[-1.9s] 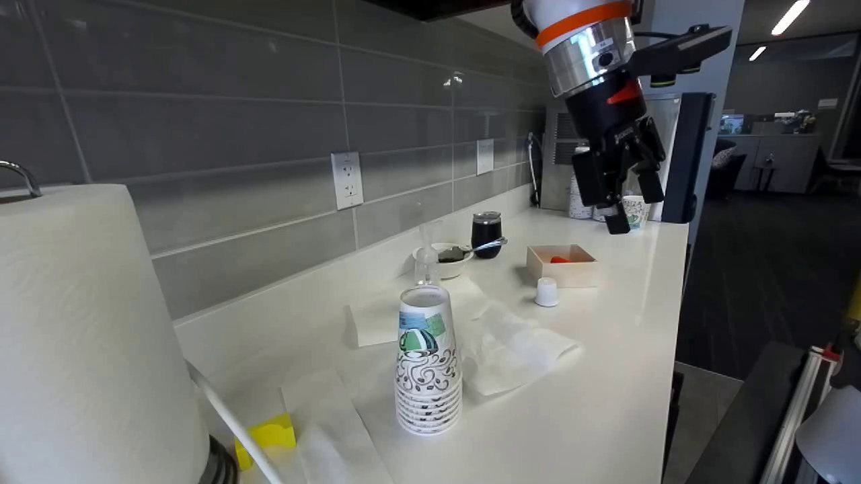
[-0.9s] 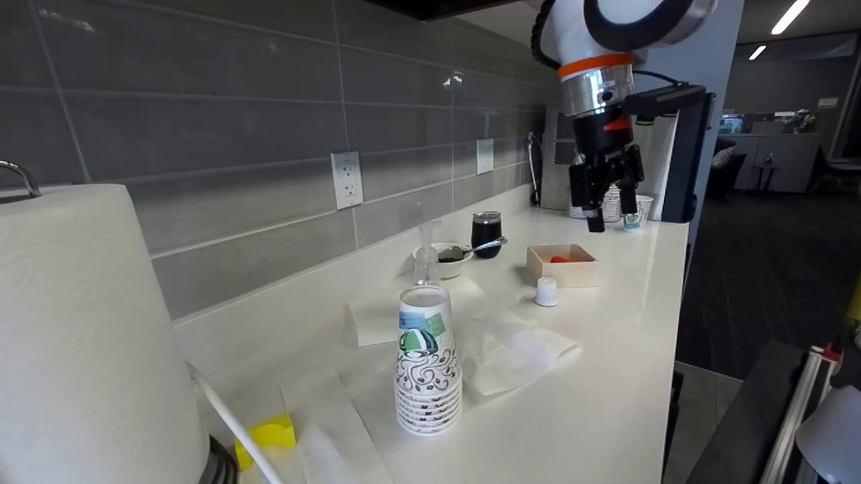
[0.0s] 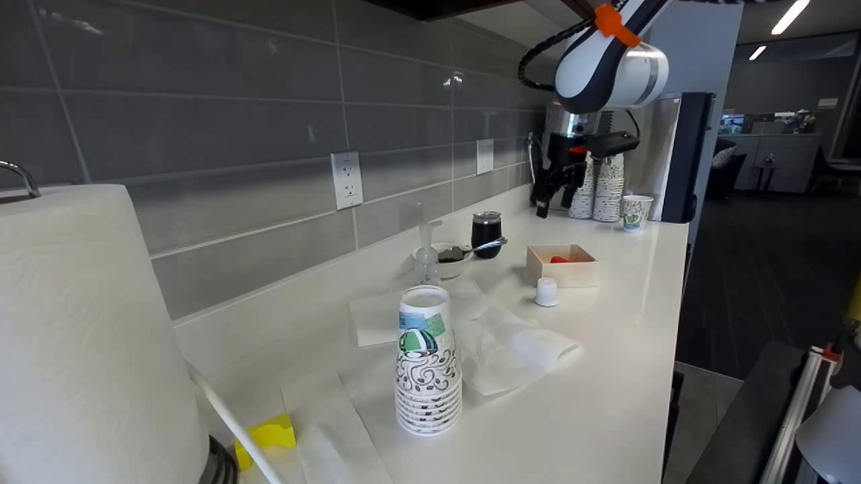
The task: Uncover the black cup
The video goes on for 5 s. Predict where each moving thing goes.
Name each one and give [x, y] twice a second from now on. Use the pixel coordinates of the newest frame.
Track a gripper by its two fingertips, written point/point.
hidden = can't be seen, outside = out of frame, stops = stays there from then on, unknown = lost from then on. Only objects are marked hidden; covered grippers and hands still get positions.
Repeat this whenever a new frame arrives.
gripper: [565, 207]/[544, 216] [530, 212]/[508, 219] [523, 207]/[500, 211] [516, 207]/[494, 210] [506, 208]/[483, 212] [503, 219]/[481, 222] [505, 223]/[482, 226] [490, 200]/[467, 202] [491, 201]/[468, 203] [492, 203]/[468, 205] [500, 206]/[475, 207]

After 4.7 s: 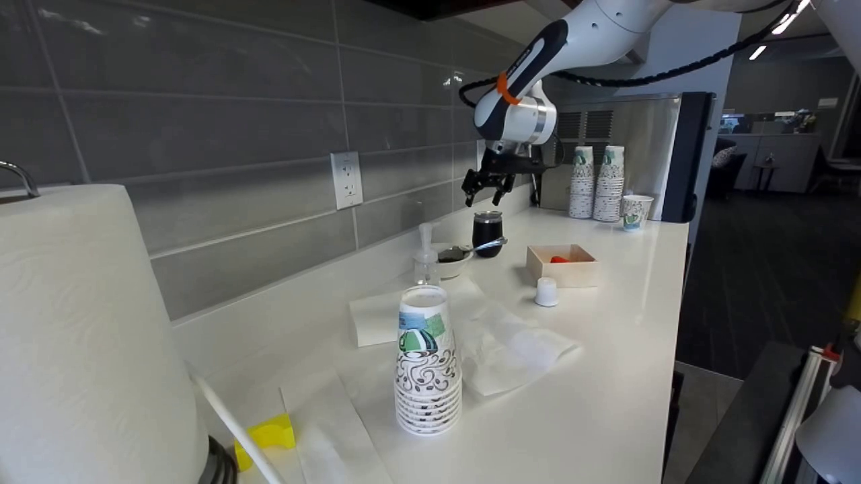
clear plastic cup lid: [487, 215] [487, 215] [487, 215] [487, 215] [487, 215] [487, 215] [487, 214] [487, 213] [487, 212] [491, 202] [505, 202]
gripper: [494, 204]/[470, 206] [505, 206]/[479, 207] [508, 203]/[481, 202] [506, 207]/[478, 207] [505, 211]/[477, 211] [504, 213]/[476, 213] [504, 214]/[476, 215] [502, 214]/[477, 215] [501, 211]/[476, 212] [504, 202]/[479, 202] [522, 201]/[496, 200]

